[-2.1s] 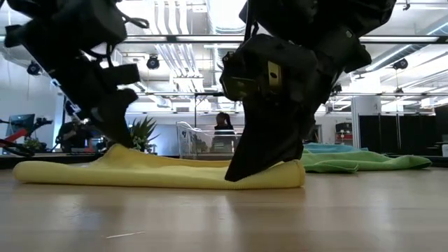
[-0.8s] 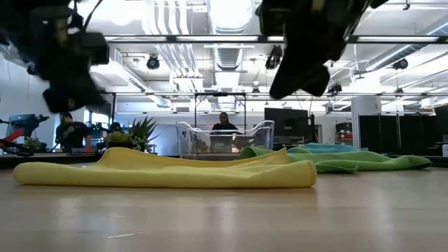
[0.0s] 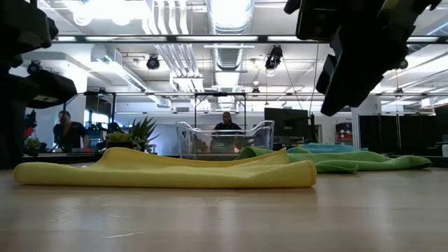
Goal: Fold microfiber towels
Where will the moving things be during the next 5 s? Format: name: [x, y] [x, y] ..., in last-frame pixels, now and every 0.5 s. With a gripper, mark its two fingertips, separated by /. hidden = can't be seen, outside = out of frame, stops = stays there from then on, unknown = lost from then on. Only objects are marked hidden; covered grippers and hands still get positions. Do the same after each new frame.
yellow microfiber towel: [169, 172] [169, 172] [169, 172] [165, 173] [164, 173] [165, 173] [178, 167] [202, 149] [213, 146] [218, 148] [220, 155]
robot's left gripper: [16, 158]/[7, 159] [59, 173]/[16, 190] [37, 203]/[9, 216] [23, 212]/[22, 212] [18, 214]/[17, 215] [14, 208]/[13, 209] [0, 157]/outside outside [45, 109]/[45, 109] [93, 111]/[93, 111] [107, 129]/[107, 129]
robot's right gripper: [324, 112]/[324, 112] [306, 96]/[306, 96] [288, 90]/[288, 91] [291, 125]/[281, 133] [299, 194]/[287, 194] [311, 203]/[311, 203] [364, 177]/[364, 177] [403, 107]/[403, 107] [388, 103]/[388, 103] [354, 125]/[354, 125] [345, 139]/[345, 139]

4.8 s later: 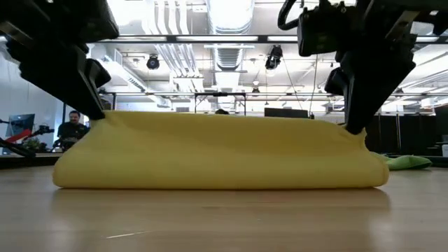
yellow microfiber towel: [220, 151] [223, 161] [232, 165] [232, 165] [232, 166] [252, 169] [278, 169] [290, 169] [291, 169] [299, 169] [313, 170]
robot's left gripper: [103, 120]/[103, 120] [109, 143]/[109, 143] [127, 133]/[124, 134] [152, 117]/[148, 109] [156, 145]/[152, 141] [150, 155]/[145, 152] [151, 157]/[145, 156] [147, 161]/[140, 159] [168, 105]/[172, 78] [187, 120]/[187, 119] [179, 177]/[179, 177]
robot's right gripper: [351, 134]/[351, 134] [334, 145]/[334, 145] [335, 144]/[335, 144] [298, 107]/[294, 119] [267, 146]/[266, 151] [290, 169]/[286, 173] [323, 167]/[315, 169] [337, 136]/[330, 143] [331, 99]/[337, 109] [335, 164]/[336, 164] [371, 174]/[371, 174]

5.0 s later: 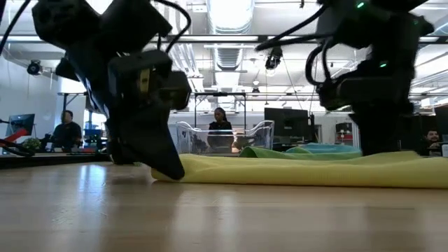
yellow microfiber towel: [313, 170] [354, 172] [339, 178] [339, 178] [318, 182] [294, 184] [286, 184] stops
robot's left gripper: [179, 177]/[179, 177] [194, 177]/[194, 177] [203, 171]/[203, 171] [195, 163]/[195, 163] [203, 176]/[203, 176] [217, 168]/[217, 168] [201, 87]/[201, 87] [270, 33]/[270, 33] [267, 112]/[267, 112] [298, 86]/[298, 86] [299, 105]/[299, 105]
robot's right gripper: [371, 174]/[371, 174] [422, 159]/[422, 159] [437, 146]/[437, 146] [423, 175]/[423, 176] [402, 196]/[402, 196] [412, 191]/[412, 191] [369, 110]/[369, 110] [298, 118]/[298, 119] [273, 109]/[273, 109] [269, 111]/[269, 111] [276, 114]/[275, 121]

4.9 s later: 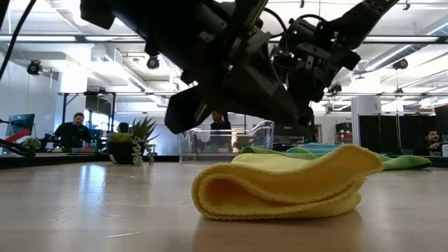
yellow microfiber towel: [286, 184] [286, 184] [286, 184] [286, 184] [290, 184] [309, 184] [329, 184] [330, 184] [331, 185] [333, 185] [325, 182]
robot's left gripper: [296, 115]/[296, 115] [258, 113]/[258, 113] [200, 158]/[237, 125] [166, 192]/[223, 153] [191, 199]/[246, 151] [253, 150]/[265, 140] [317, 106]/[319, 104] [309, 185]/[309, 185] [309, 187]/[309, 187] [307, 188]/[307, 188] [306, 189]/[306, 189]
robot's right gripper: [277, 117]/[276, 123] [276, 109]/[273, 120] [277, 109]/[274, 118] [278, 108]/[275, 117] [278, 108]/[275, 118] [277, 109]/[275, 118] [280, 112]/[277, 120] [261, 138]/[255, 149] [266, 172]/[258, 183] [272, 169]/[265, 182] [267, 170]/[267, 171]

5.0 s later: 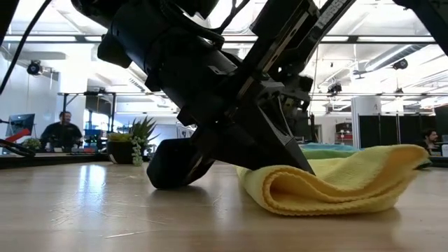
yellow microfiber towel: [325, 182] [310, 173] [298, 166] [297, 164] [295, 157] [289, 148] [282, 147] [272, 146] [276, 150] [287, 157] [299, 163]
robot's left gripper: [306, 189]/[306, 189] [294, 168]/[294, 168] [293, 128]/[293, 128] [279, 165]/[279, 165] [279, 173]/[279, 173] [275, 155]/[275, 155] [225, 91]/[225, 91] [153, 71]/[153, 71] [158, 74]/[158, 74] [158, 82]/[158, 82] [159, 82]/[159, 82]
robot's right gripper: [267, 170]/[267, 171] [262, 140]/[262, 140] [268, 147]/[268, 147] [268, 143]/[268, 144] [266, 111]/[266, 111] [265, 104]/[265, 105] [261, 106]/[261, 106] [246, 96]/[246, 96] [257, 117]/[257, 117] [260, 132]/[259, 132] [283, 164]/[283, 164]

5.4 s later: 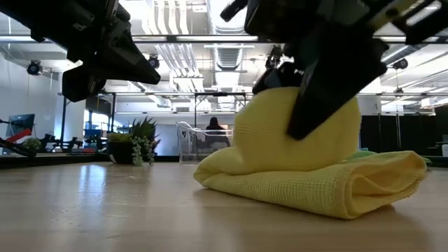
yellow microfiber towel: [306, 161] [313, 165] [313, 165] [321, 167] [343, 170] [344, 176] [344, 179] [347, 180] [349, 178] stops
robot's left gripper: [159, 81]/[159, 81] [159, 81]/[159, 81] [191, 54]/[191, 54] [250, 103]/[250, 103] [254, 99]/[254, 99] [252, 103]/[252, 103] [249, 107]/[249, 107] [236, 125]/[236, 125] [213, 143]/[213, 143] [207, 142]/[207, 142] [209, 143]/[209, 143]
robot's right gripper: [295, 136]/[278, 143] [348, 71]/[309, 99] [323, 60]/[298, 82] [346, 130]/[329, 139] [358, 96]/[338, 108] [372, 138]/[347, 146] [340, 135]/[316, 143] [296, 145]/[278, 150] [259, 139]/[252, 142] [269, 137]/[264, 140] [299, 146]/[293, 149]

